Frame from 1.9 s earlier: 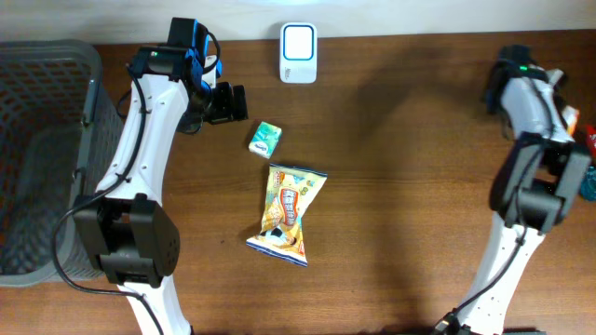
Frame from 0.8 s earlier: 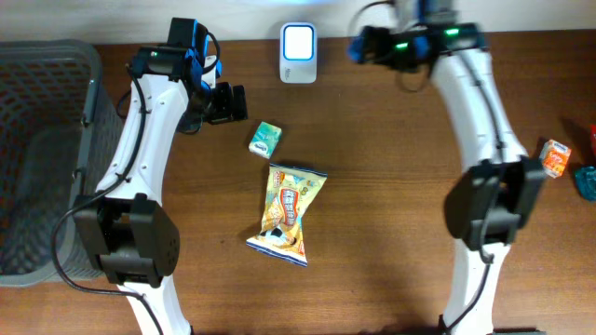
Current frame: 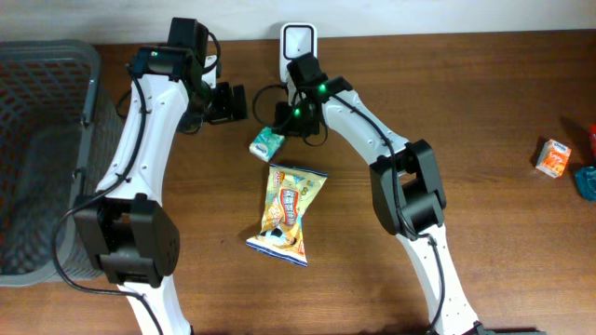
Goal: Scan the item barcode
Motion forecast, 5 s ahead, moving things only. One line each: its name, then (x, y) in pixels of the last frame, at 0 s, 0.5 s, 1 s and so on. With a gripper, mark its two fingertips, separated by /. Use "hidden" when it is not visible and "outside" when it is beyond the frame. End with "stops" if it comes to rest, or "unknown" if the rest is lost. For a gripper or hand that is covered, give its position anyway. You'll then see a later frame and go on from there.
small teal tissue pack: (266, 143) (286, 150) (286, 151) (285, 147) (285, 143) (285, 143) (287, 129) (275, 140) stops
robot's right gripper: (273, 131)/(283, 132) (334, 111)/(354, 105) (272, 147)/(281, 132) (308, 155)/(312, 151) (288, 112)/(297, 101) (283, 130)/(287, 126) (346, 123)/(346, 123) (281, 129)/(282, 129) (274, 136)/(285, 131) (275, 138)/(283, 134) (279, 136)/(280, 136)

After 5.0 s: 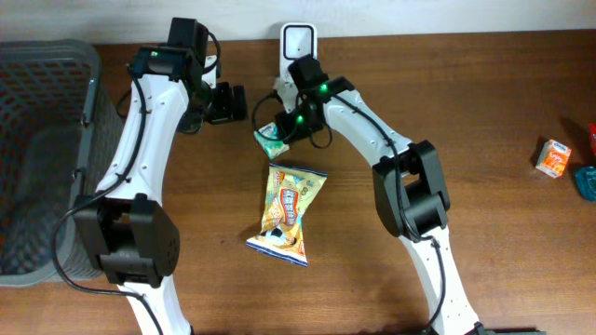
small teal tissue pack: (272, 140) (332, 118) (335, 130) (338, 141) (338, 149) (326, 134) (329, 99) (381, 93) (458, 111) (535, 128) (570, 150)
robot's right gripper: (279, 136)/(280, 136) (339, 86)/(339, 86) (338, 96)/(348, 94) (336, 137)/(352, 133) (341, 154)/(352, 141) (340, 144)/(340, 144) (348, 89)/(348, 90) (339, 69)/(339, 69) (322, 39)/(322, 39) (526, 93)/(526, 93) (560, 132)/(591, 150)

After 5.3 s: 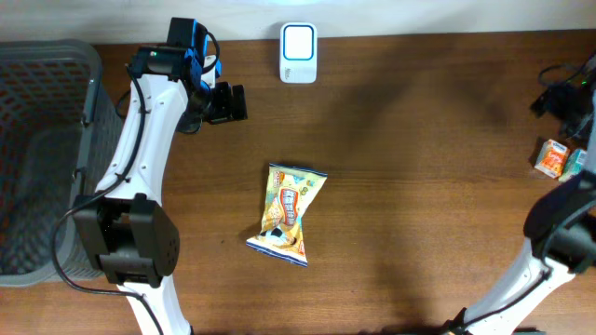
yellow snack bag: (287, 214) (287, 214) (287, 214) (287, 214) (287, 214) (290, 210) (312, 193) (348, 179) (369, 172) stops
robot's left gripper: (200, 124)/(243, 115) (200, 124)/(243, 115) (200, 124)/(243, 115) (201, 122)/(245, 113) (248, 156)/(292, 162) (196, 147)/(242, 139) (219, 162)/(241, 158) (319, 161)/(319, 161) (341, 173)/(341, 173) (287, 129)/(287, 129) (337, 171)/(337, 171)
robot's right gripper: (539, 113)/(575, 141) (496, 104)/(546, 131) (471, 171)/(521, 194) (452, 176)/(497, 196) (461, 158)/(505, 184) (299, 175)/(323, 178) (387, 161)/(387, 161) (393, 166)/(416, 173) (392, 159)/(392, 159) (408, 166)/(408, 166) (392, 177)/(392, 177)

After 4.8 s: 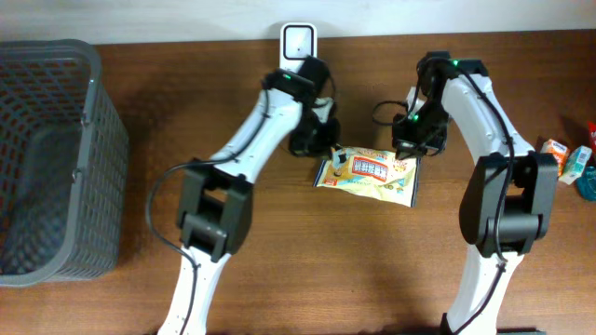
yellow snack bag: (367, 175) (375, 176) (379, 176) (380, 172) (300, 138) (240, 117) (259, 141) (272, 158) (279, 165) (301, 179) (286, 166)
robot's left gripper: (332, 157)/(332, 157) (278, 138)/(278, 138) (309, 174)/(348, 175) (350, 171)/(350, 171) (278, 119)/(278, 119) (177, 74)/(177, 74) (276, 117)/(276, 117) (254, 114)/(254, 114) (235, 157)/(235, 157) (228, 159)/(262, 153) (267, 173)/(276, 170)
robot's right gripper: (397, 158)/(398, 158) (407, 171)/(409, 171) (388, 149)/(429, 153) (400, 147)/(440, 156) (367, 159)/(398, 165) (346, 161)/(378, 164) (391, 150)/(423, 160) (396, 142)/(398, 143) (294, 174)/(294, 174) (327, 166)/(350, 166) (339, 160)/(369, 163)

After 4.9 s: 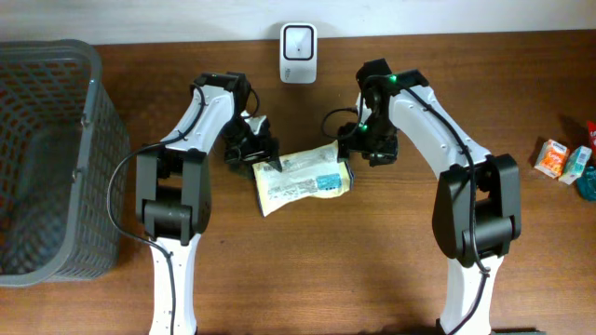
yellow snack bag: (302, 178) (223, 117) (205, 116) (267, 151) (282, 159) (282, 161) (299, 136) (313, 140) (314, 136) (301, 69) (307, 23)
robot's left gripper: (257, 177)/(282, 171) (215, 118)/(215, 118) (182, 86)/(182, 86) (300, 146)/(314, 152) (208, 94)/(231, 90) (160, 97)/(203, 82) stops
robot's right gripper: (339, 160)/(369, 163) (339, 164)/(368, 167) (340, 174)/(368, 177) (424, 100)/(461, 111) (351, 112)/(383, 111) (270, 169)/(291, 146) (292, 150)/(292, 150) (299, 138)/(318, 126) (304, 139)/(309, 136) (295, 60)/(295, 60) (301, 21)/(301, 21)

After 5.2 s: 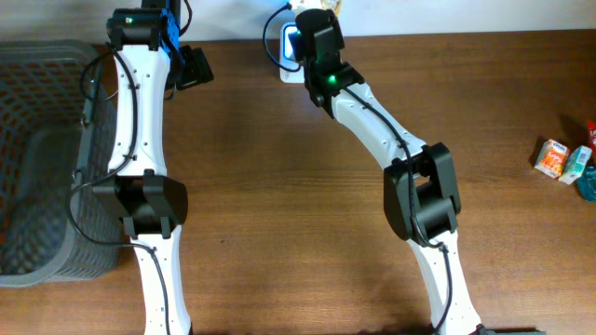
yellow snack bag: (315, 14) (509, 102) (560, 144) (519, 127) hidden hidden (519, 127) stops
robot's right gripper: (315, 16)/(315, 16) (541, 82)/(541, 82) outside (536, 60)/(585, 97) (460, 126)/(529, 149) (443, 215)/(507, 225) (424, 203)/(478, 201) (412, 216)/(461, 207) (413, 209)/(463, 198) (413, 202)/(462, 191) (409, 205)/(457, 195)

